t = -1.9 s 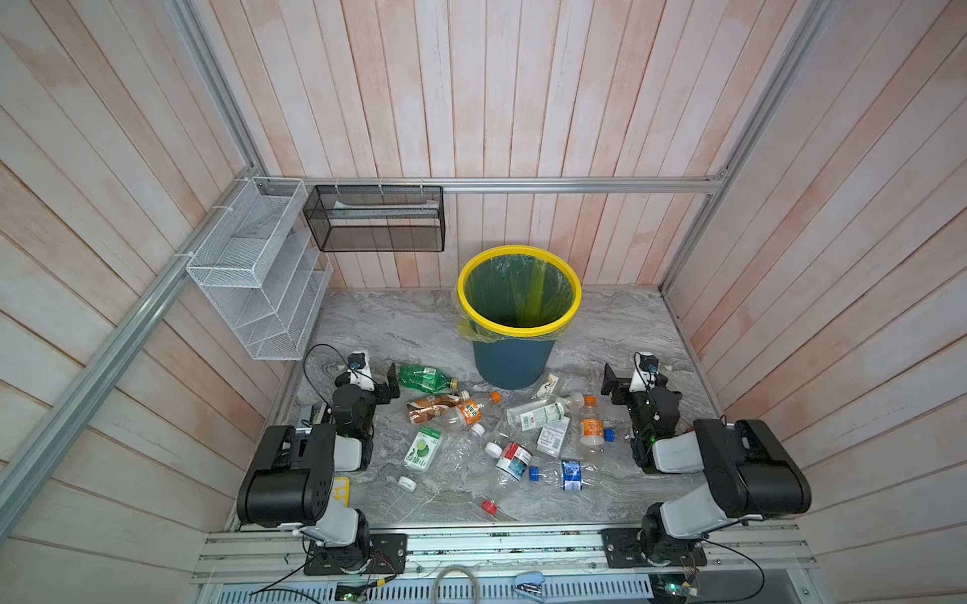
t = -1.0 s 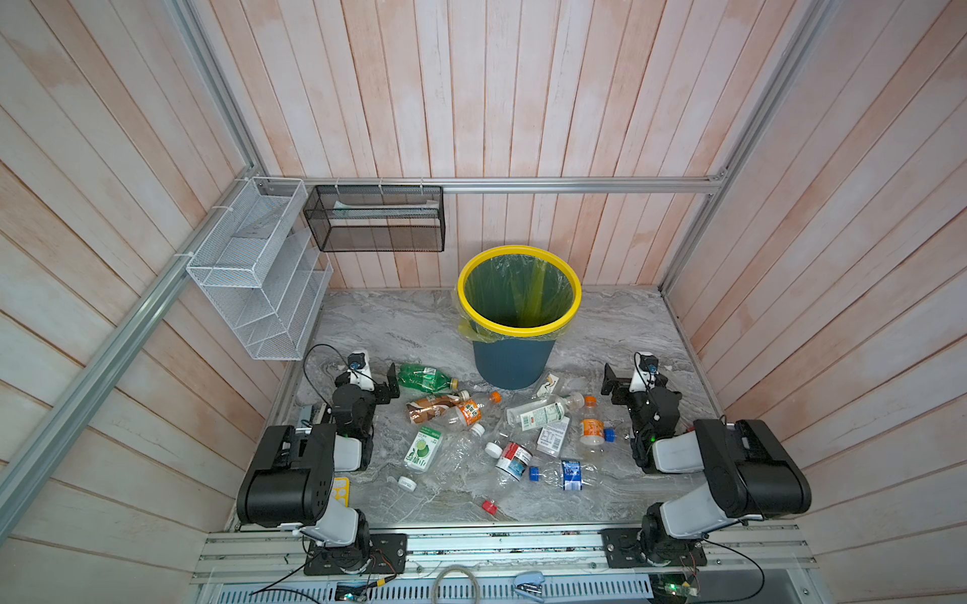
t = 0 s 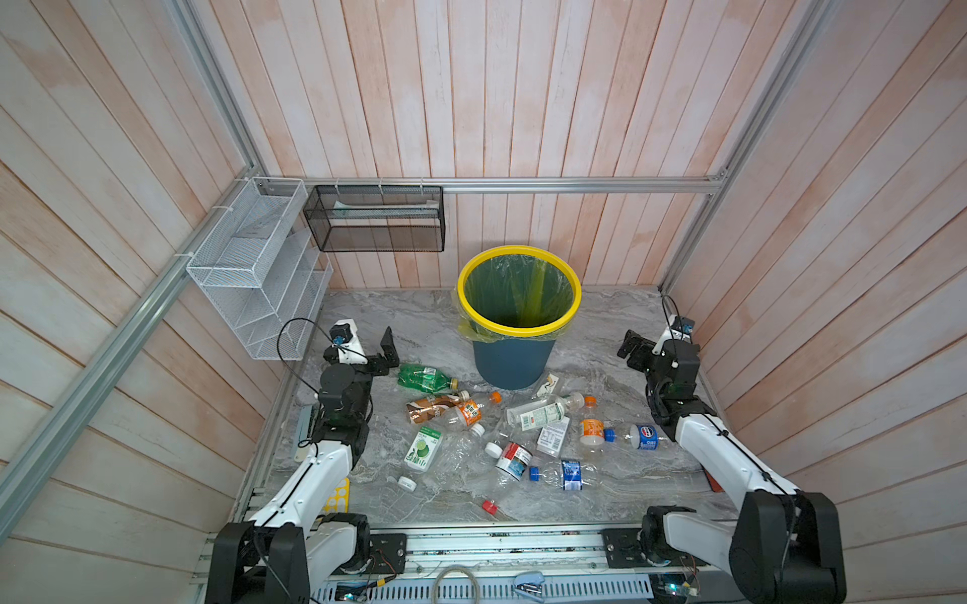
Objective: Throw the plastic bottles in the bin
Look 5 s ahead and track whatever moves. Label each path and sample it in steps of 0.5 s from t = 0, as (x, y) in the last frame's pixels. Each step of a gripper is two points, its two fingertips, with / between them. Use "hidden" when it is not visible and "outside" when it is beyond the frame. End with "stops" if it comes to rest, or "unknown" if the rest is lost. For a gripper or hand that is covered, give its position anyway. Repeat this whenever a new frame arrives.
blue-label bottle: (635, 435) (635, 435) (635, 435) (641, 440) (626, 367) (605, 275) hidden hidden hidden hidden hidden
left gripper: (331, 335)/(388, 326) (357, 353)/(410, 346) (367, 361)/(418, 356) (366, 364)/(417, 359) (365, 370)/(415, 365) (364, 377)/(413, 373) (368, 380)/(414, 374) (377, 385)/(420, 379) (421, 384)/(462, 384) (479, 394)/(507, 390) (513, 400)/(539, 396)
right gripper: (627, 331)/(672, 335) (632, 386)/(665, 378) (627, 422)/(650, 412) (626, 430)/(647, 444) (612, 359)/(635, 377) (594, 270)/(619, 287) (574, 254)/(615, 262) (591, 295)/(630, 301) (598, 355)/(634, 361) (608, 369)/(641, 376) (613, 374)/(646, 382)

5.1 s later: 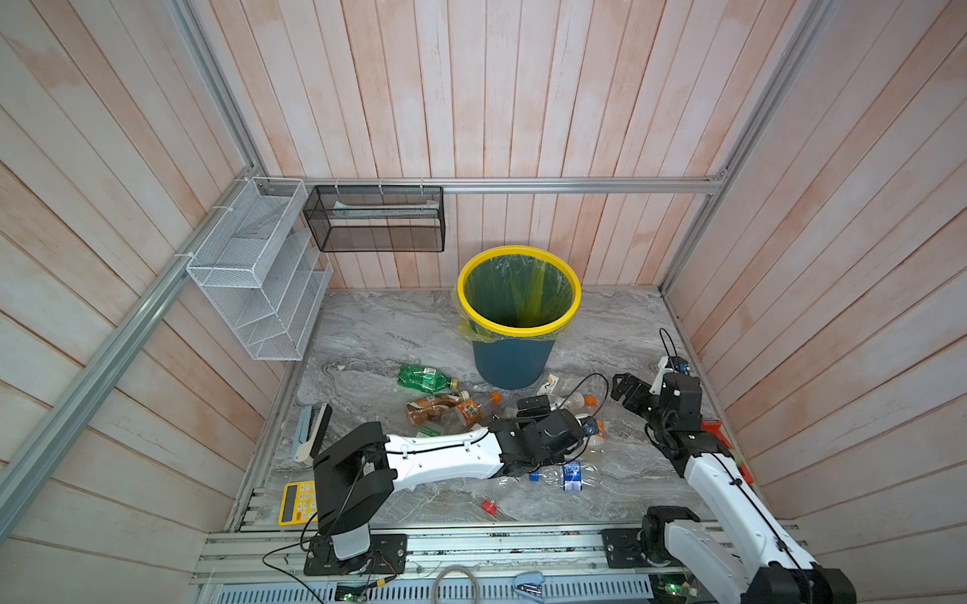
clear bottle with pale label: (542, 412) hidden hidden (553, 406) (568, 336) (535, 236) (530, 317) stops
orange-cap bottle: (591, 427) (594, 427) (595, 427) (595, 427) (592, 427) (598, 427) (601, 427) (601, 427) (603, 425) (606, 423) (632, 356)
left gripper: (520, 402)/(547, 397) (521, 396)/(547, 393) (527, 400)/(539, 419) (531, 398)/(543, 423) (541, 344)/(559, 365) (509, 260)/(532, 280) (481, 282)/(526, 288) (461, 326)/(509, 326) (449, 345)/(495, 344) (438, 363)/(480, 362) (420, 372)/(461, 369)
right gripper: (613, 376)/(647, 384) (613, 376)/(647, 384) (613, 376)/(647, 384) (615, 377)/(648, 385) (618, 379)/(652, 385) (619, 379)/(653, 387) (619, 387)/(653, 393) (606, 405)/(635, 406) (600, 414)/(627, 415) (594, 424)/(620, 424) (614, 360)/(644, 366)

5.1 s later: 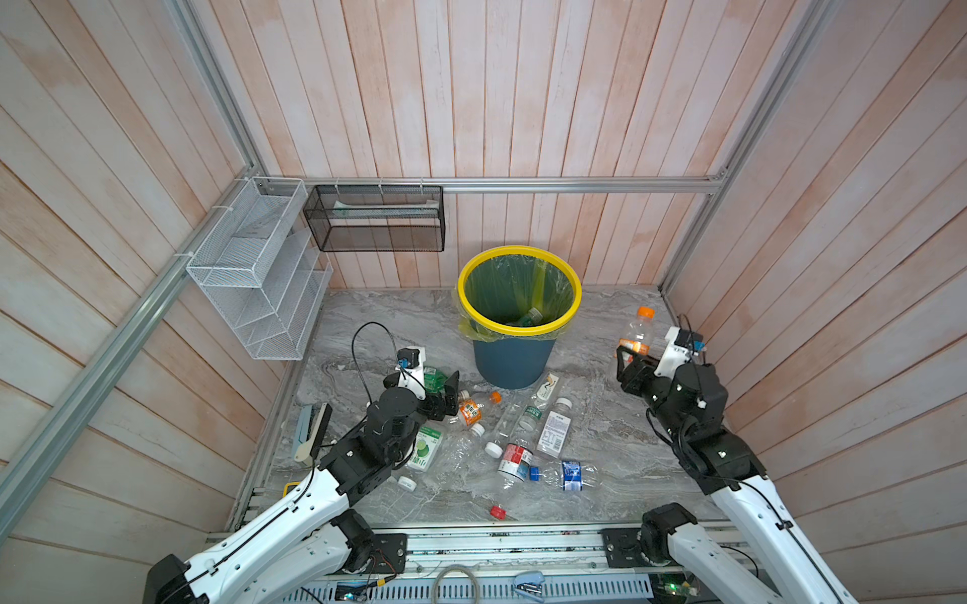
orange-cap bottle: (636, 344) (558, 268) (506, 319) stops
clear white-cap bottle: (462, 450) (462, 450) (462, 450) (462, 450) hidden hidden (460, 405) (484, 346) (534, 319) stops
left gripper: (417, 373)/(458, 370) (417, 382)/(455, 381) (428, 398)/(460, 397) (453, 433)/(477, 443) (459, 442)/(482, 459) (461, 442)/(482, 455) (445, 415)/(471, 423) (457, 339)/(489, 344) (491, 276)/(521, 284) (487, 328)/(520, 333) (493, 406)/(526, 410)
right gripper: (618, 349)/(648, 356) (560, 262)/(593, 267) (582, 281)/(623, 286) (604, 335)/(640, 341) (609, 348)/(644, 354) (610, 350)/(646, 356) (612, 356)/(649, 362) (609, 368)/(643, 372) (600, 382)/(631, 382) (592, 388)/(621, 387) (589, 392)/(618, 390)

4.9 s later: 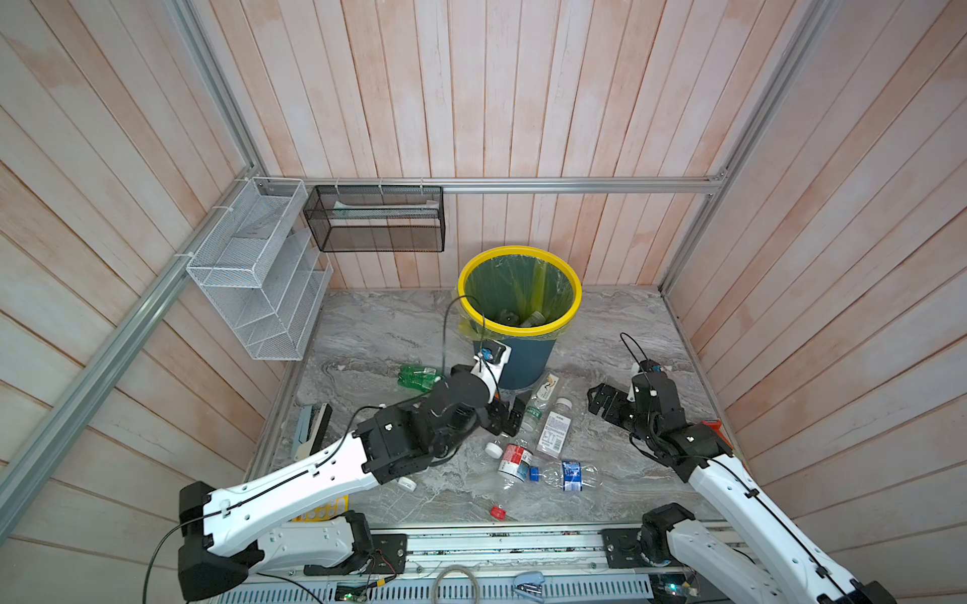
red-cap bottle: (511, 474) (511, 474) (511, 474) (512, 473) (512, 455) (509, 368) (527, 271) (534, 320) stops
left gripper: (491, 396)/(524, 399) (500, 447)/(535, 456) (499, 458)/(532, 467) (500, 460)/(529, 469) (498, 448)/(527, 455) (493, 373)/(524, 378) (510, 260)/(539, 265) (487, 291)/(521, 296) (423, 371)/(461, 370) (420, 397)/(456, 398) (417, 422)/(452, 427)

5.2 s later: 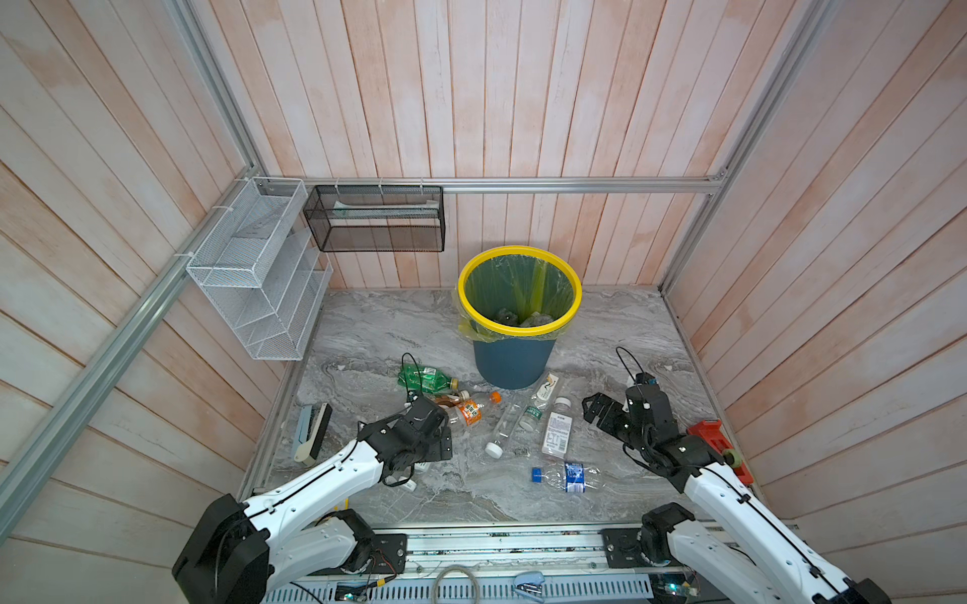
lime-label bottle: (422, 453) (424, 454) (426, 455) (428, 452) (424, 394) (490, 322) (520, 302) stops
left gripper: (416, 432)/(450, 438) (414, 439)/(449, 445) (415, 443)/(450, 449) (416, 442)/(449, 446) (408, 390)/(443, 390) (474, 305)/(508, 309) (495, 275)/(533, 280) (464, 327)/(505, 328) (438, 385)/(477, 384) (438, 397)/(475, 398) (433, 403)/(469, 404)
right gripper: (583, 400)/(610, 397) (580, 400)/(607, 396) (578, 400)/(605, 397) (581, 400)/(608, 397) (588, 397)/(616, 395) (591, 396)/(621, 395) (591, 396)/(622, 396) (586, 401)/(615, 399) (585, 418)/(609, 411) (575, 442)/(598, 430) (565, 460)/(577, 479)

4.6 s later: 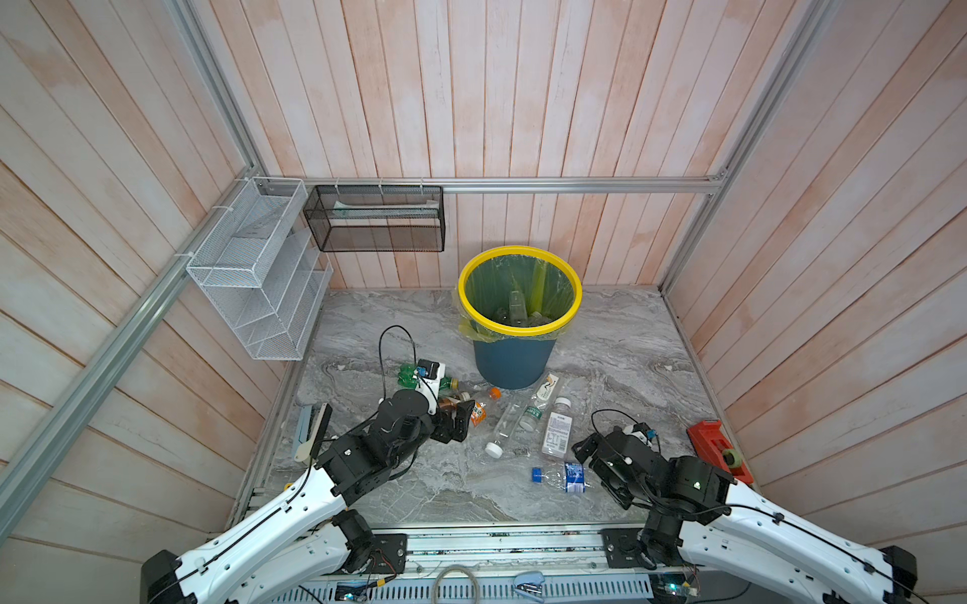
blue-label bottle: (568, 476) (569, 476) (586, 475) (604, 468) (635, 374) (583, 305) (499, 302) (496, 311) stops
left gripper: (438, 399)/(474, 400) (433, 403)/(469, 405) (439, 407)/(474, 410) (443, 409)/(476, 412) (430, 408)/(463, 411) (422, 409)/(455, 412) (421, 410)/(454, 413) (425, 411)/(459, 414) stops
right gripper: (573, 447)/(595, 433) (565, 462)/(575, 486) (578, 460)/(593, 485) (594, 455)/(611, 479) (626, 361)/(642, 387) (593, 276)/(616, 288) (565, 245)/(598, 243) (590, 303)/(621, 303) (578, 396)/(602, 392) (547, 418)/(576, 419) (554, 421)/(584, 426)

